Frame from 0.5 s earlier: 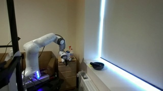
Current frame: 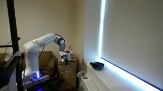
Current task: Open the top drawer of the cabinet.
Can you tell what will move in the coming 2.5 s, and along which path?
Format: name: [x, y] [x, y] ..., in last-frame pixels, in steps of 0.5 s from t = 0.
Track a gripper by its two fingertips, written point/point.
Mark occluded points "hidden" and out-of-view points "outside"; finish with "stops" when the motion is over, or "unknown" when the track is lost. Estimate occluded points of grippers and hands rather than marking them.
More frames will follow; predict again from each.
wooden drawer: [67, 66] [67, 66] [67, 66] [67, 66] [68, 67] [69, 69]
gripper: [66, 66]/[66, 63] [66, 66]/[66, 63] [66, 65]/[66, 63] [66, 66]/[66, 63] [67, 67]/[67, 65] [68, 69]/[68, 67]

